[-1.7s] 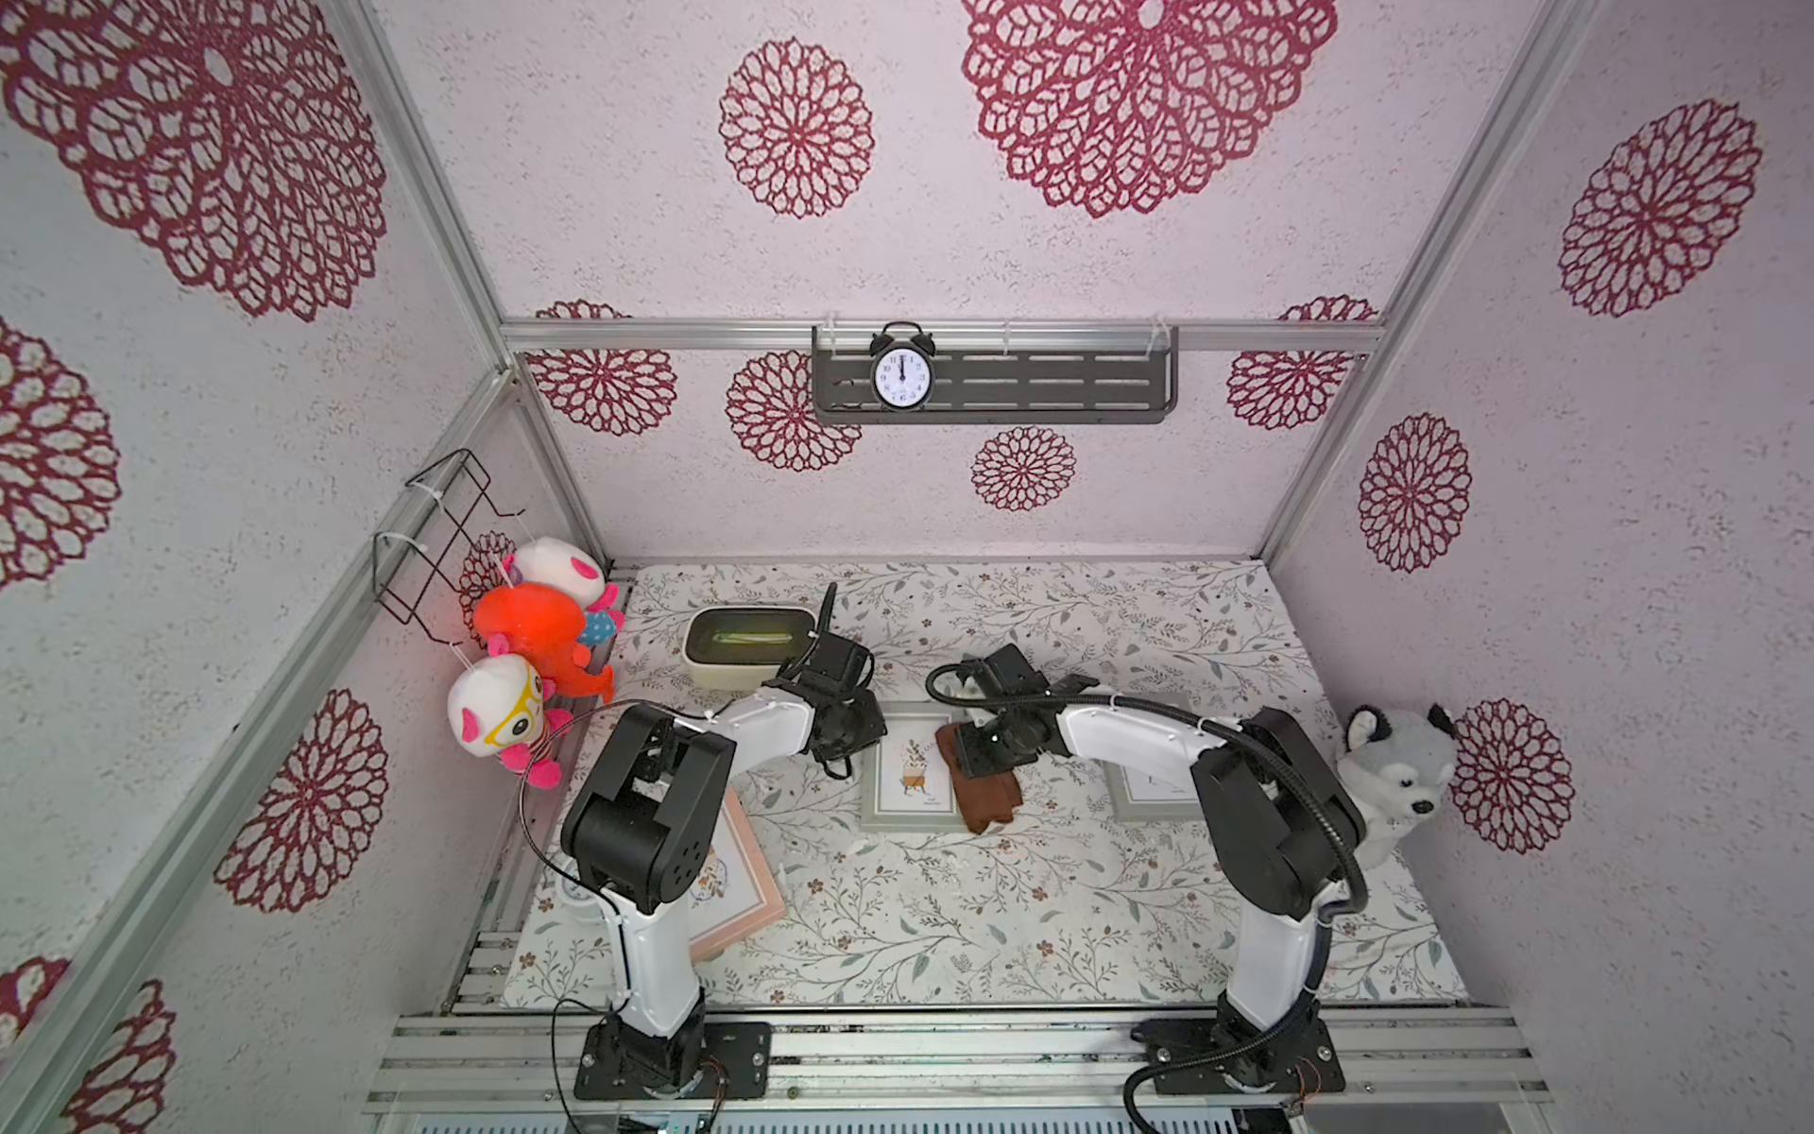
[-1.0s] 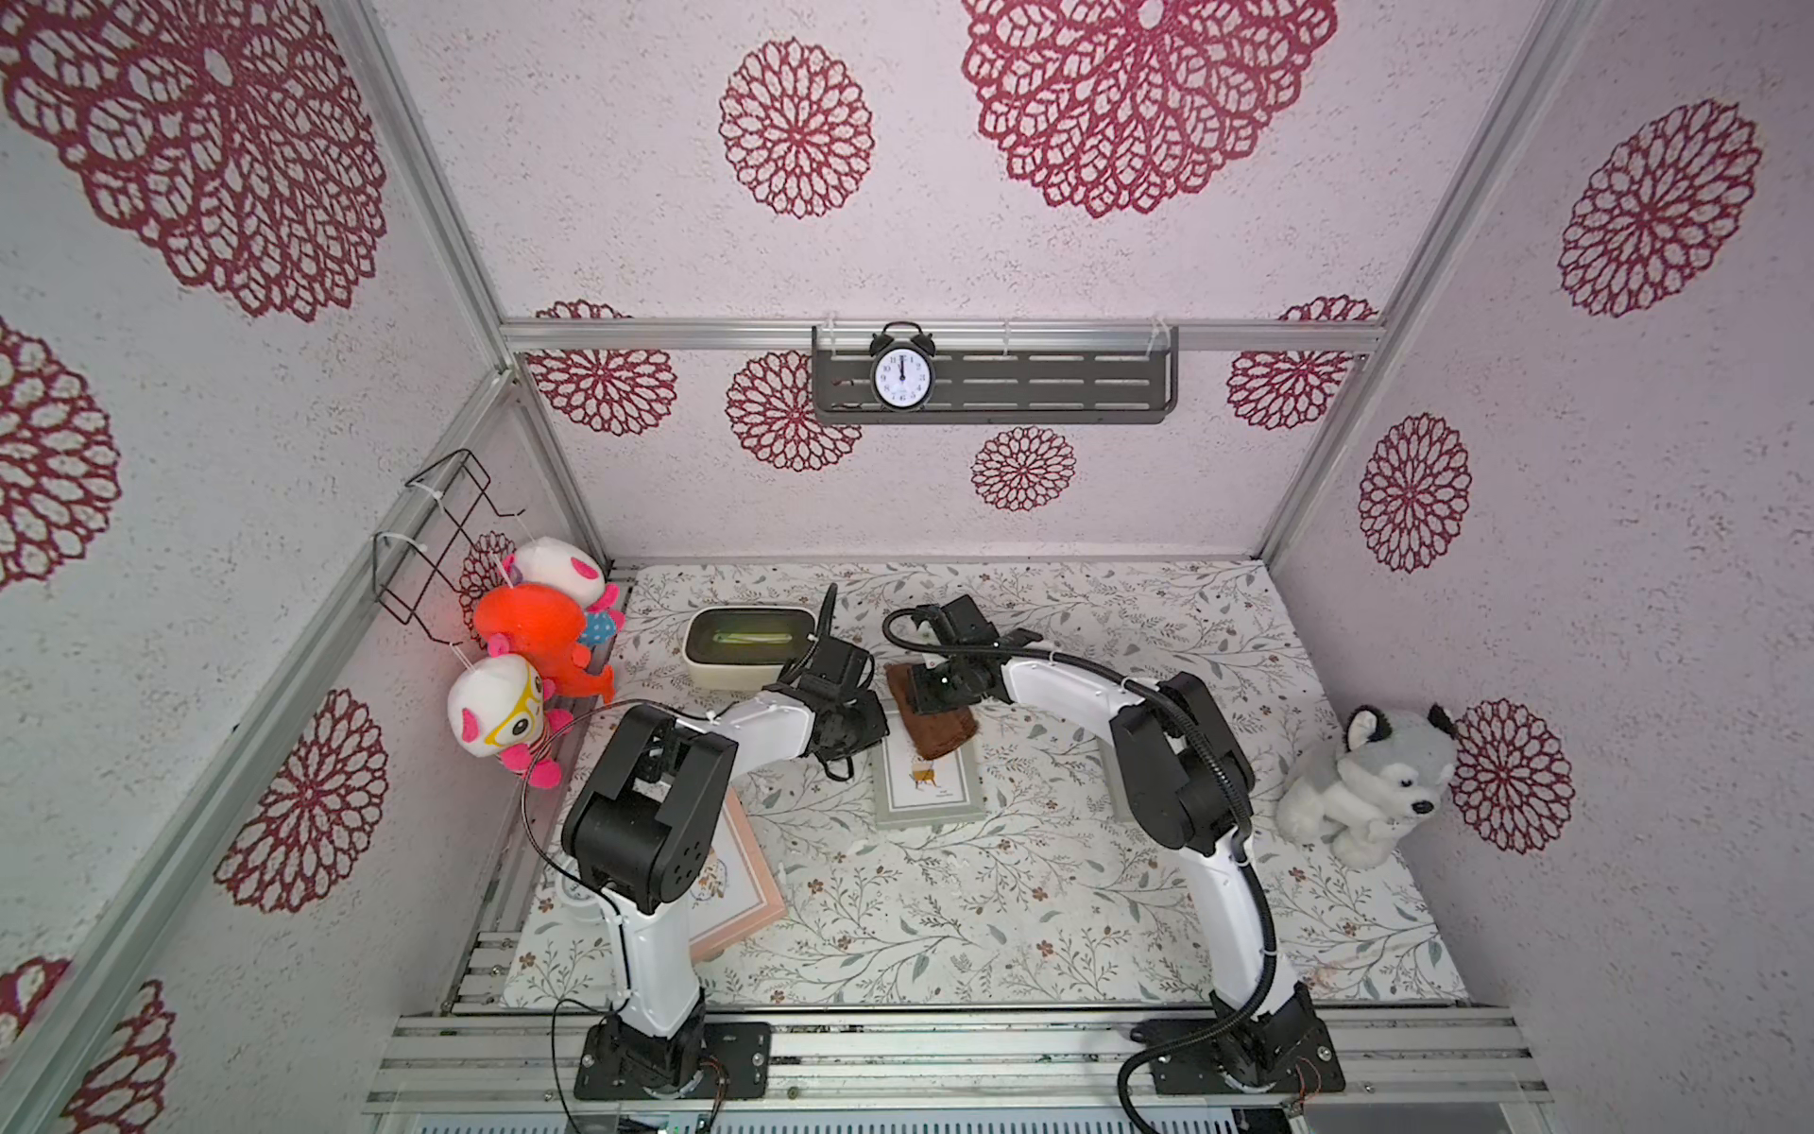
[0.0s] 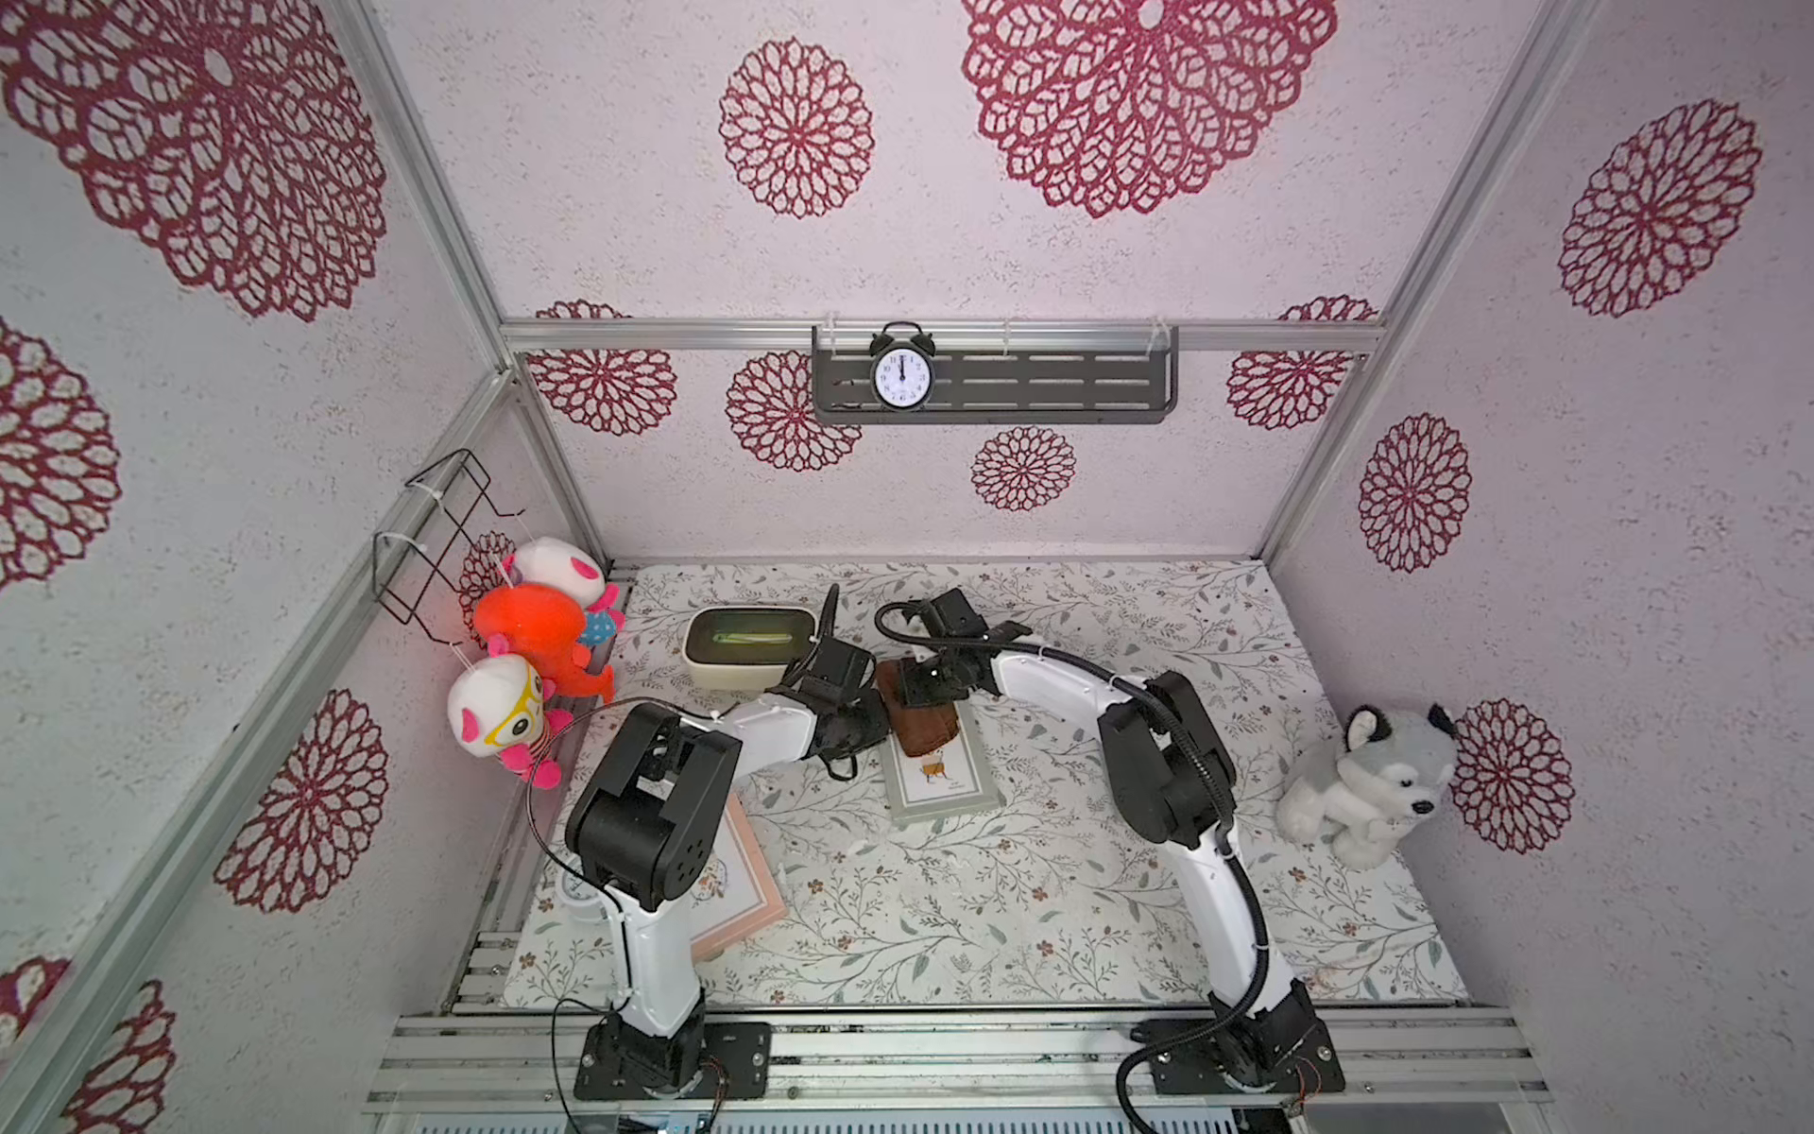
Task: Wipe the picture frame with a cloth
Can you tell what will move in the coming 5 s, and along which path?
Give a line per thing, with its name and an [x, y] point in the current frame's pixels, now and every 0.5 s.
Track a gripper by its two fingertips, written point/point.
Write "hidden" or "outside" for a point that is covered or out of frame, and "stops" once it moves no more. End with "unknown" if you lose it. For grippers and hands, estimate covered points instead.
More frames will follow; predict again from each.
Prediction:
brown cloth: [916, 709] [936, 702] [957, 696] [978, 689] [959, 712] [1023, 748] [1003, 764] [989, 732] [998, 736] [1012, 749] [1023, 748]
robot's right gripper: [900, 694]/[904, 694] [900, 684]/[903, 684] [901, 685]/[904, 685] [956, 680]/[959, 680] [943, 682]/[946, 682] [989, 754]/[992, 754] [978, 765]/[981, 764] [967, 708]/[971, 707] [985, 789]/[988, 788] [1013, 755]/[1017, 755] [983, 736]/[986, 736]

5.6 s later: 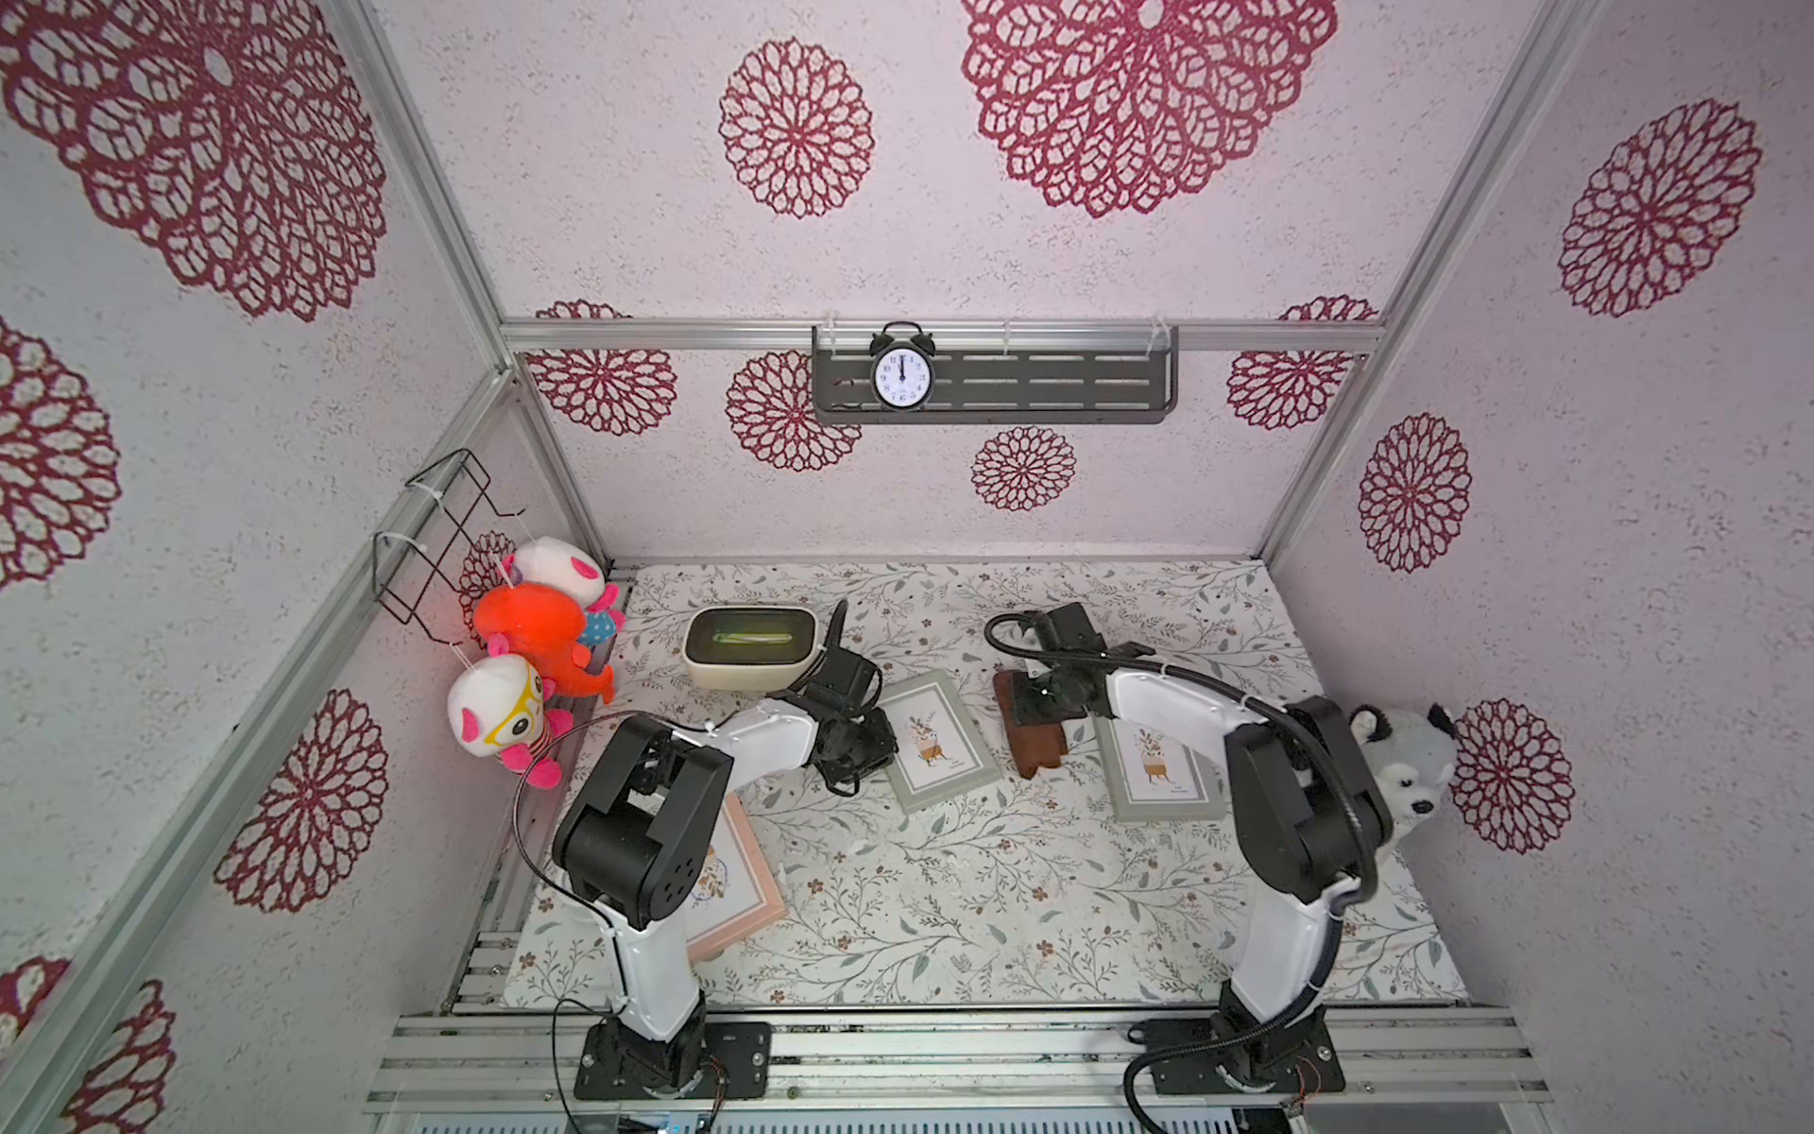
brown cloth: [1029, 723] [1006, 753] [983, 784] [962, 805] [943, 811] [947, 803] [1006, 778] [1025, 773] [1037, 751] [1052, 777] [992, 722]
robot's left gripper: [881, 762]/[892, 757] [883, 760]/[893, 755] [884, 758]/[893, 753] [885, 757]/[894, 752] [886, 756]/[895, 751] [888, 754]/[896, 749] [890, 751]/[898, 746] [892, 750]/[899, 745] [892, 748]/[900, 744] [898, 748]/[909, 743] [852, 736]/[898, 712]
robot's right gripper: [1012, 707]/[1015, 707] [952, 781]/[955, 780] [927, 795]/[930, 794] [932, 792]/[935, 792] [938, 788]/[941, 787] [976, 773]/[980, 772] [983, 769]/[987, 768] [968, 774]/[972, 774] [1031, 727]/[1035, 727] [1034, 771]/[1037, 771] [991, 699]/[994, 699]

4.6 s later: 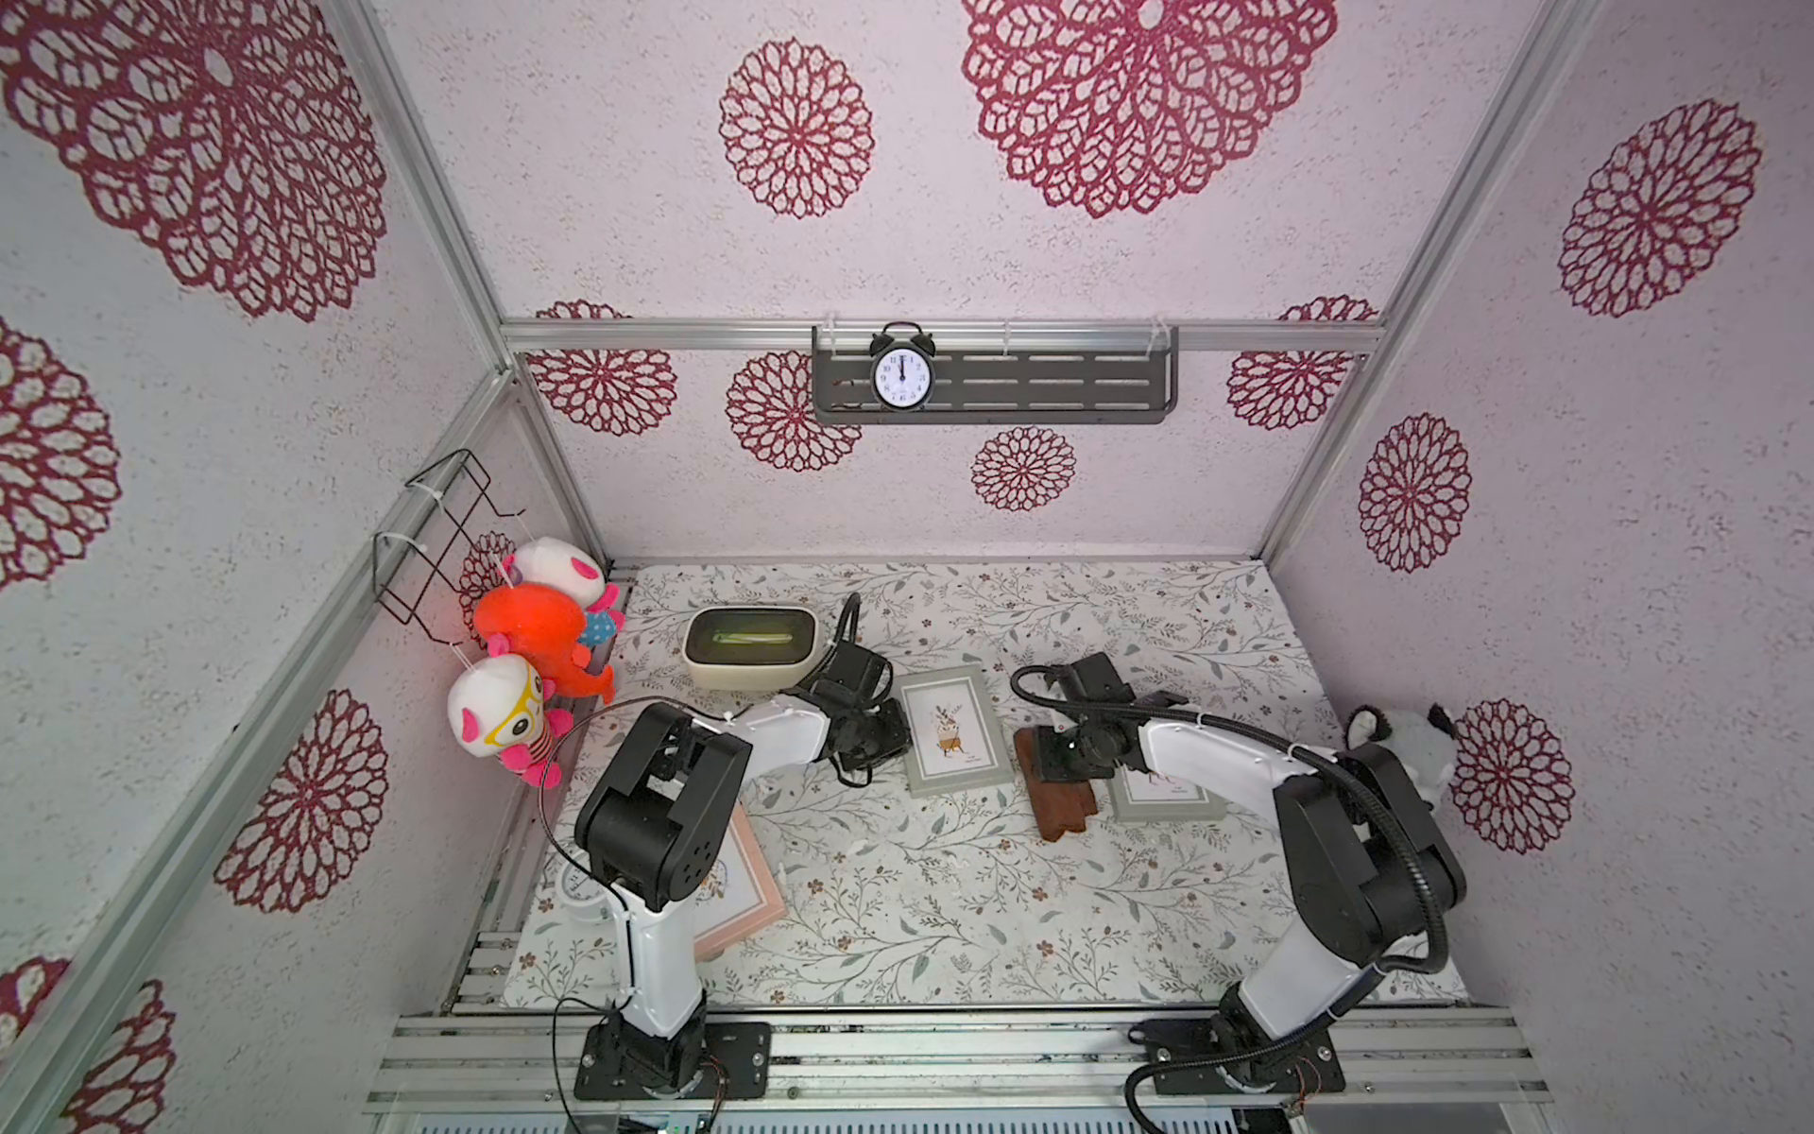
brown cloth: [1054, 782] [982, 712] [918, 706] [912, 715] [819, 760] [827, 787] [830, 800] [826, 806] [816, 787] [816, 767] [826, 759]
robot's left gripper: [899, 748]/[911, 743] [850, 732]/[899, 706] [874, 684]/[914, 647] [898, 665]/[902, 660] [817, 707]/[821, 705] [813, 741]/[817, 740] [840, 756]/[874, 741] [819, 783]/[874, 764] [795, 741]/[863, 721] [807, 731]/[864, 713] [833, 713]/[863, 695]
robot's right gripper: [1036, 767]/[1040, 767] [984, 695]/[986, 695] [912, 681]/[914, 682] [900, 687]/[902, 687] [943, 681]/[970, 686] [987, 709]/[1020, 713] [981, 722]/[1013, 726] [980, 724]/[1013, 728] [981, 725]/[1013, 729] [985, 714]/[1017, 718] [900, 757]/[927, 752]

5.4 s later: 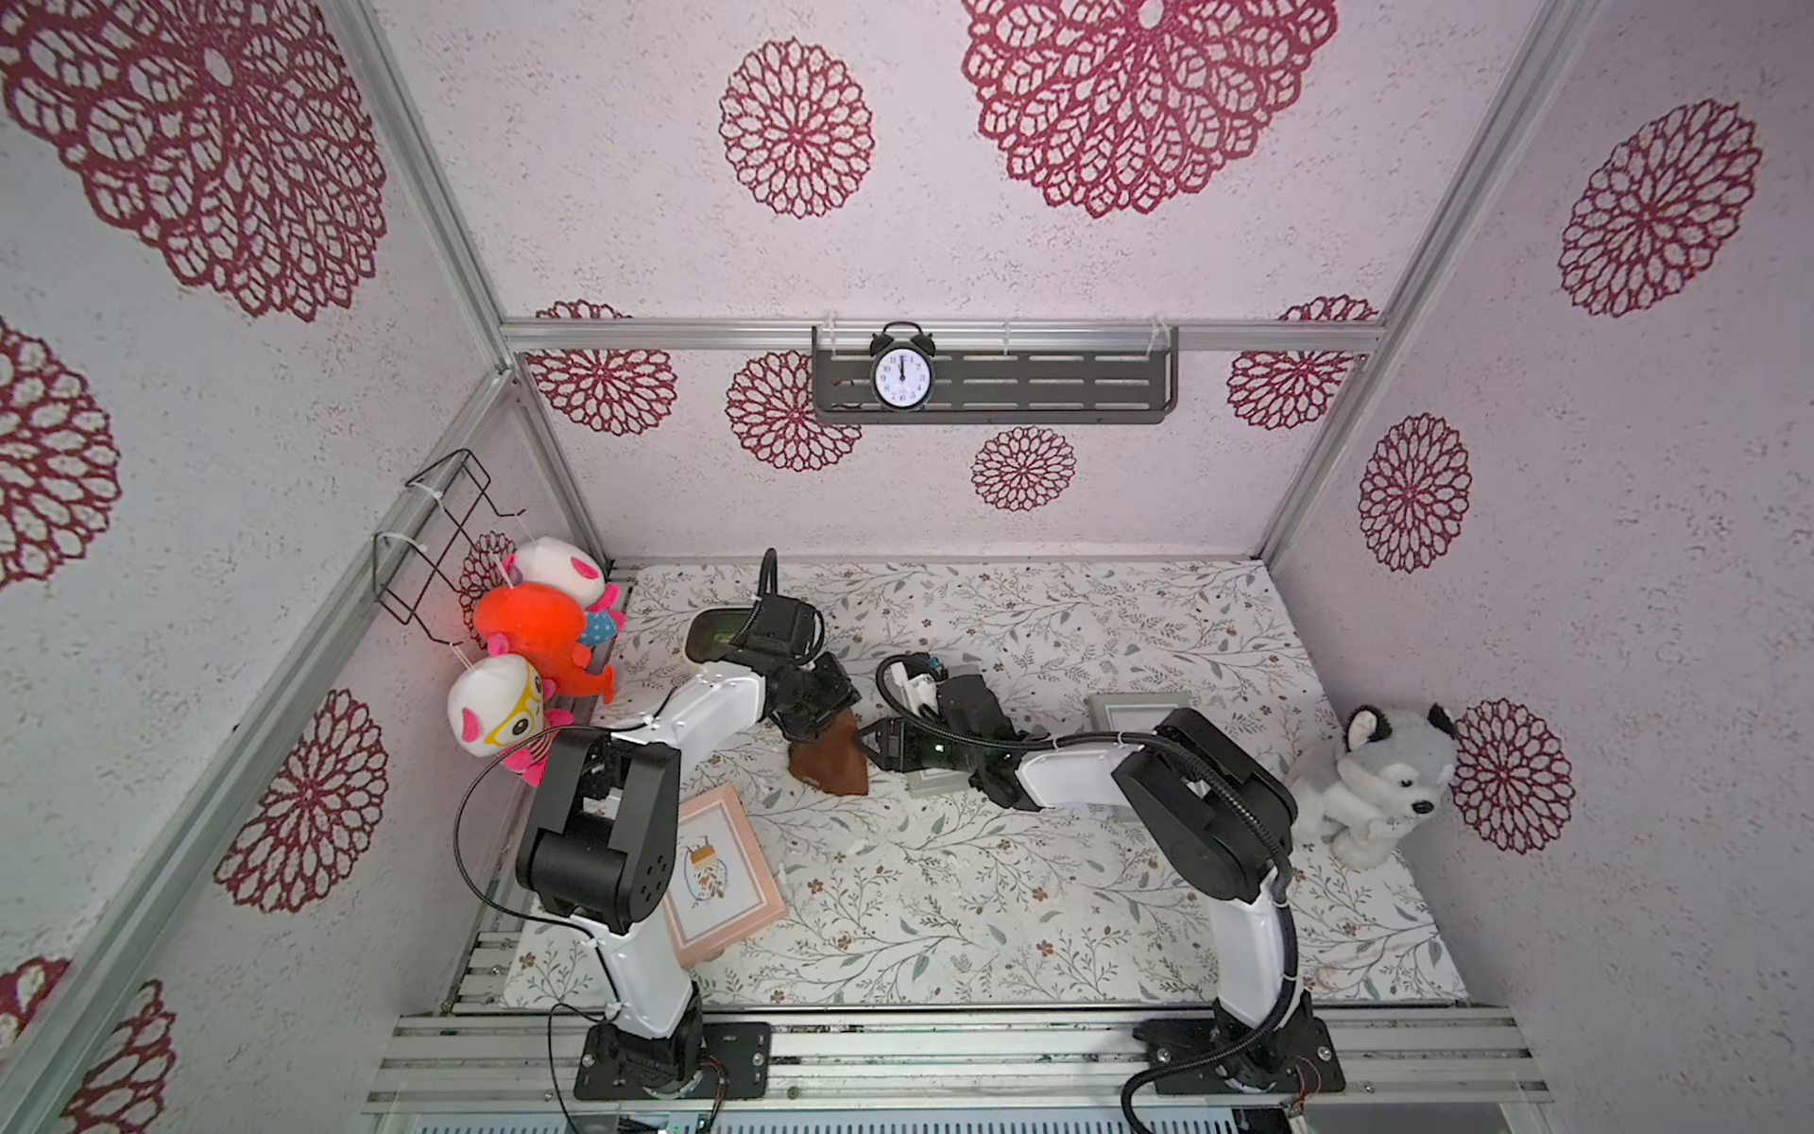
brown cloth: [830, 751] [830, 747] [830, 746] [830, 749] [835, 753] [841, 754] [836, 765] [846, 762] [868, 742] [885, 731] [896, 748]
robot's left gripper: [837, 710]/[858, 694] [805, 711]/[833, 686] [777, 755]/[813, 727] [805, 734]/[846, 713] [820, 739]/[862, 728] [832, 747]/[864, 740] [835, 762]/[839, 761] [842, 746]/[845, 745] [871, 713]/[875, 712] [891, 708]/[895, 707] [901, 716]/[904, 715]
robot's right gripper: [851, 740]/[874, 737] [853, 741]/[854, 741] [847, 740]/[868, 740] [925, 698]/[958, 705] [994, 700]/[1031, 710] [994, 705]/[1033, 714] [989, 716]/[1021, 720] [989, 735]/[1003, 737] stops

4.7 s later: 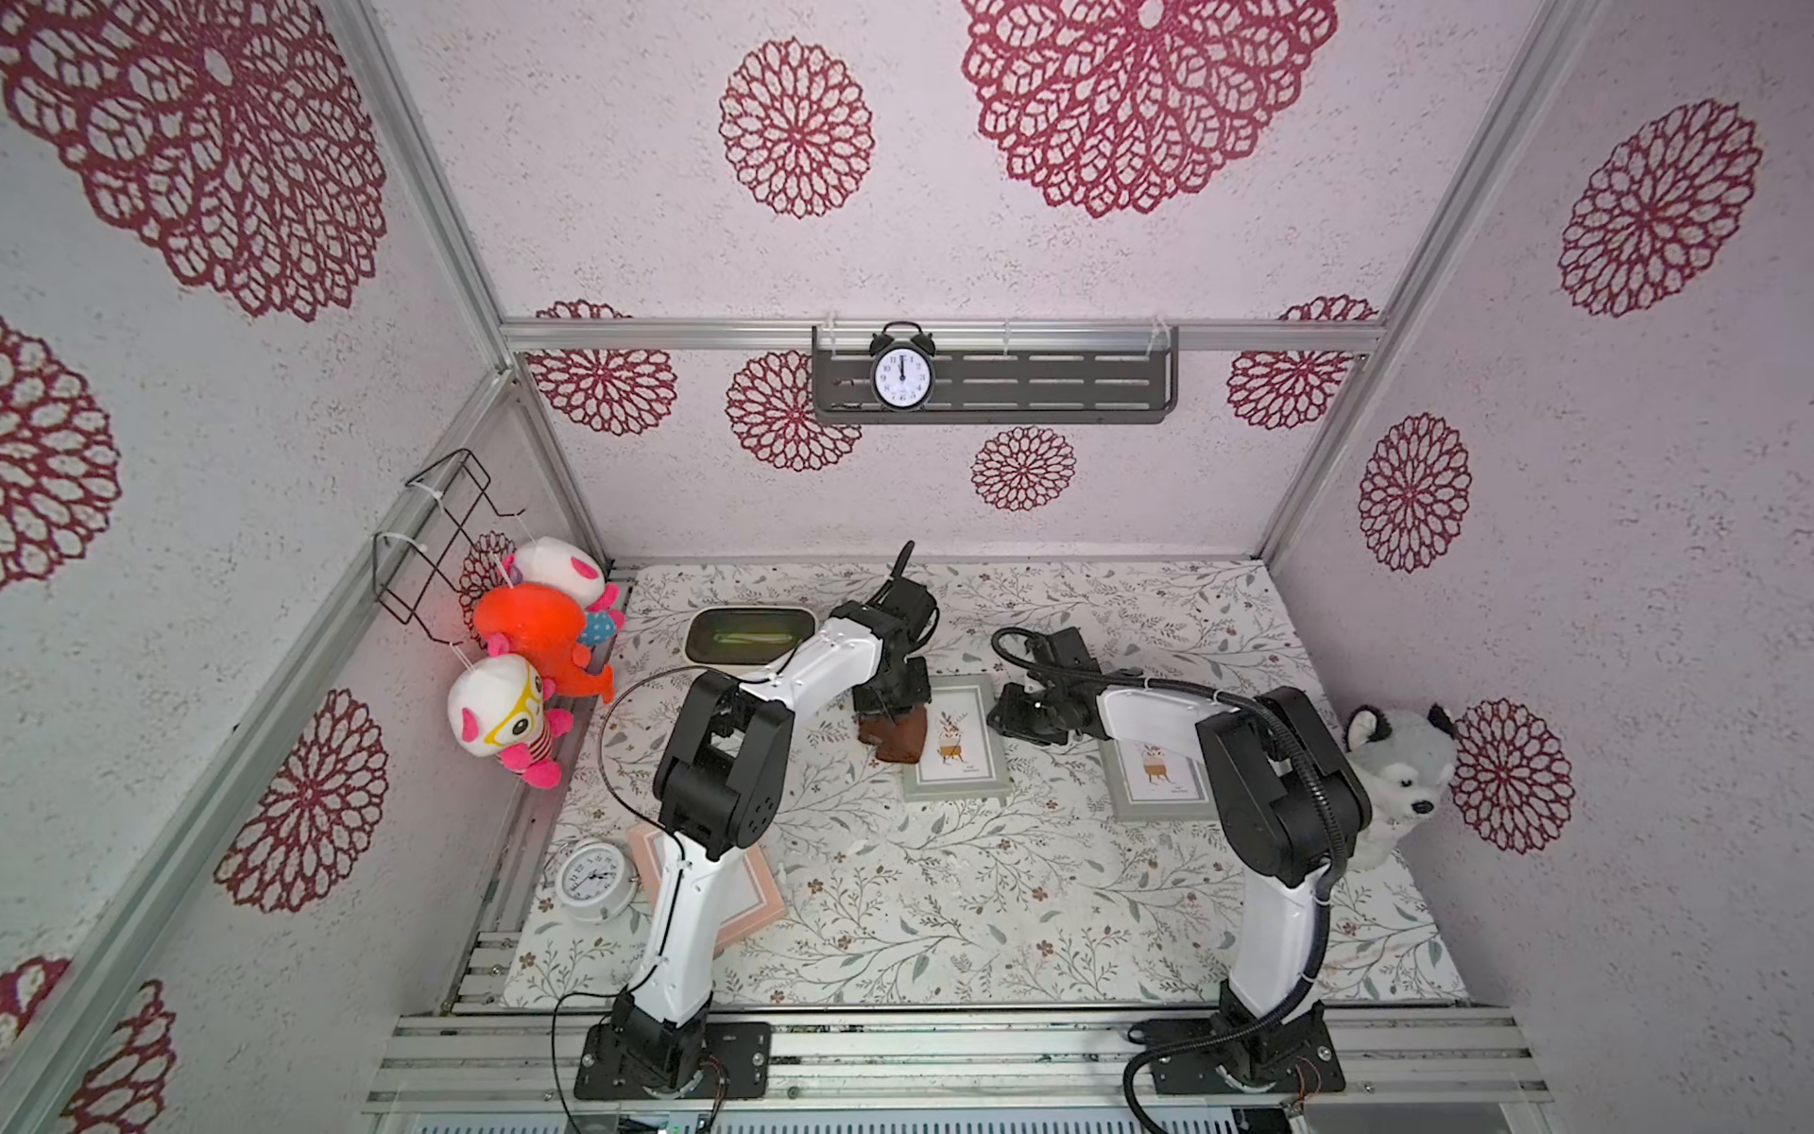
brown cloth: [893, 729] [898, 754] [893, 716] [893, 709] [901, 719] [900, 711] [898, 732] [886, 698] [883, 706] [891, 707] [936, 672]
robot's left gripper: [900, 708]/[903, 707] [906, 754]/[910, 754] [901, 702]/[904, 702] [906, 713]/[910, 713] [907, 750]/[911, 750] [902, 681]/[906, 681] [904, 720]/[908, 720] [889, 728]/[893, 728] [900, 681]/[904, 680] [872, 687]/[877, 686] [947, 657]/[950, 656]
robot's right gripper: [989, 721]/[1007, 726] [988, 721]/[1004, 726] [988, 721]/[1004, 726] [988, 721]/[1004, 726] [988, 721]/[1004, 727] [988, 722]/[1004, 727] [989, 726]/[1004, 732] [989, 726]/[1004, 731] [992, 724]/[1007, 730] [1001, 686]/[1033, 700] [973, 641]/[992, 656]

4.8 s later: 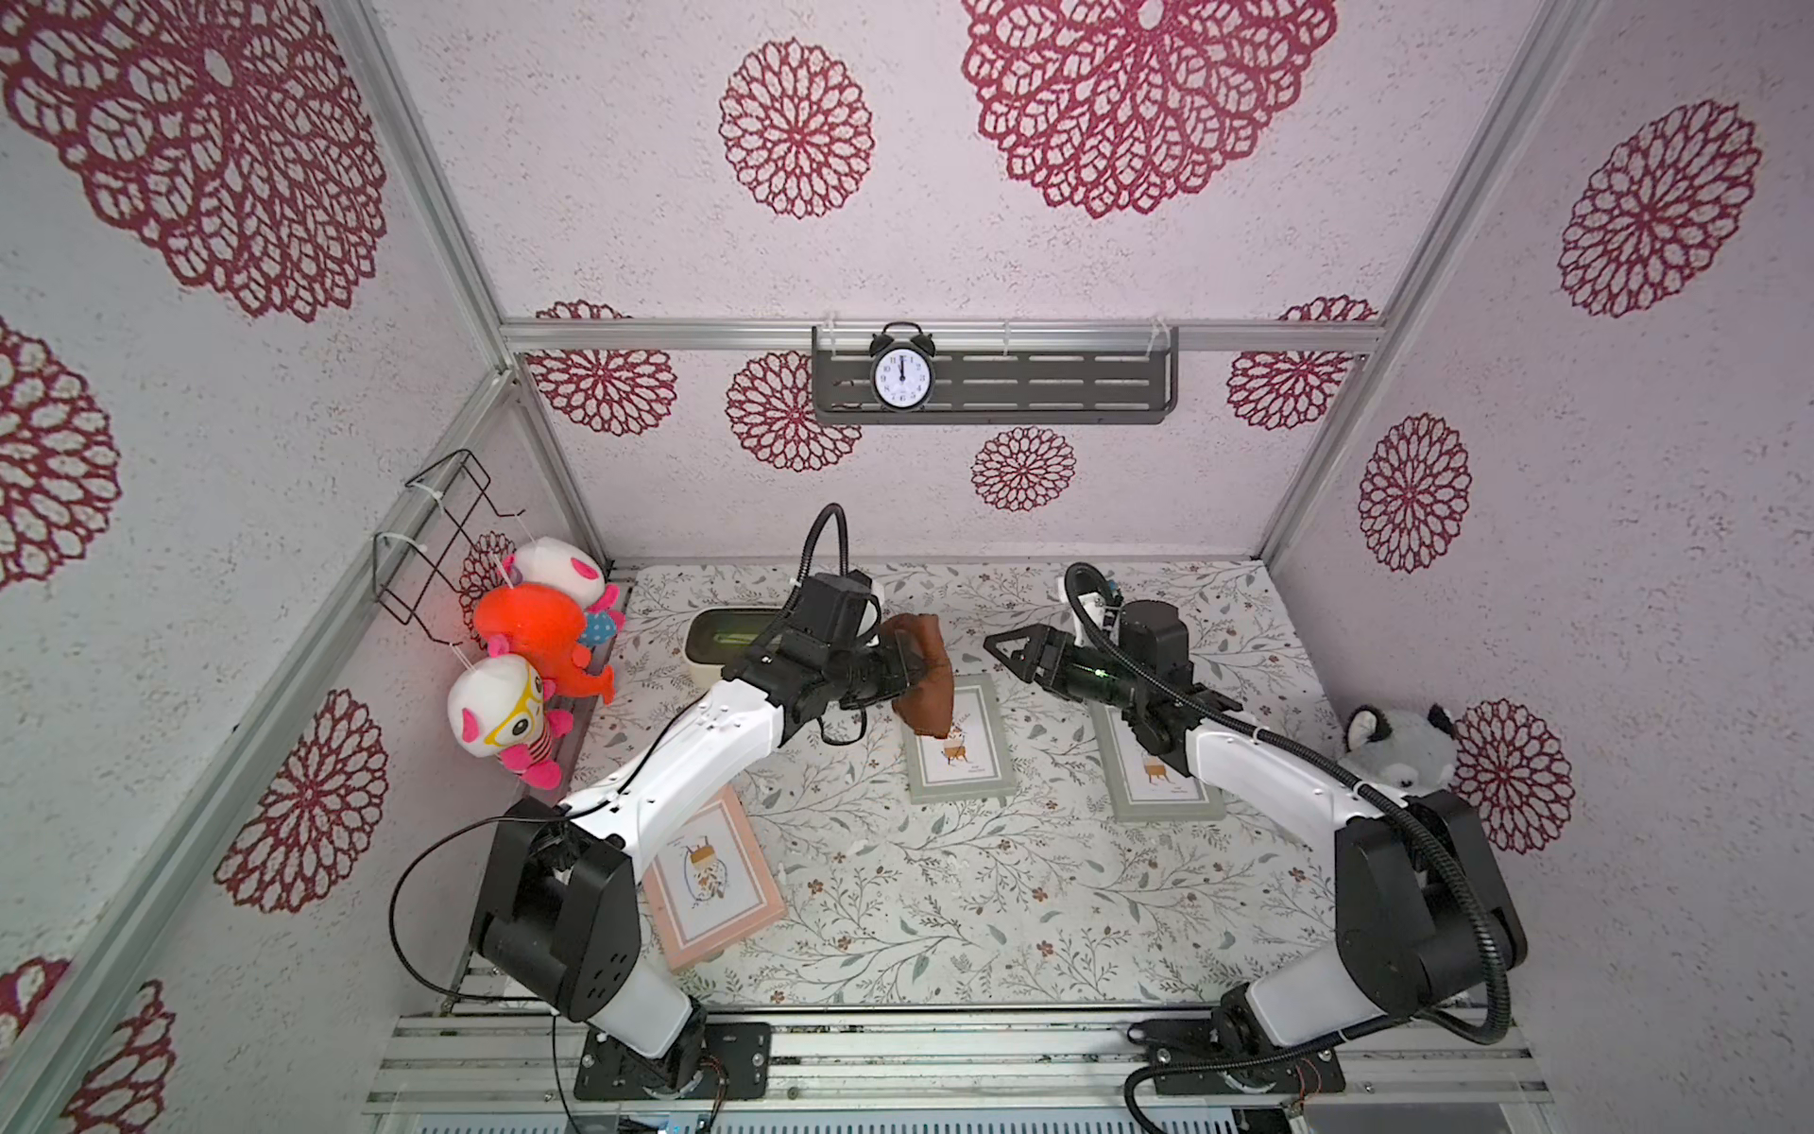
brown cloth: [921, 675] [958, 667] [966, 664] [992, 670] [1034, 716] [1015, 763] [984, 769] [967, 768] [961, 767] [975, 754] [979, 748]
robot's left gripper: [922, 667]/[925, 666] [962, 657]/[965, 656] [970, 656]/[973, 655] [923, 689]/[958, 676] [873, 749]/[910, 731] [897, 760]/[916, 751] stops
robot's right gripper: [986, 642]/[1011, 655] [970, 642]/[987, 662] [964, 633]/[969, 654] [994, 642]/[994, 644] [1041, 684]/[1045, 685] [985, 753]/[989, 752] [968, 760]/[972, 759] [974, 749]/[978, 749] [965, 744]/[969, 744] stops

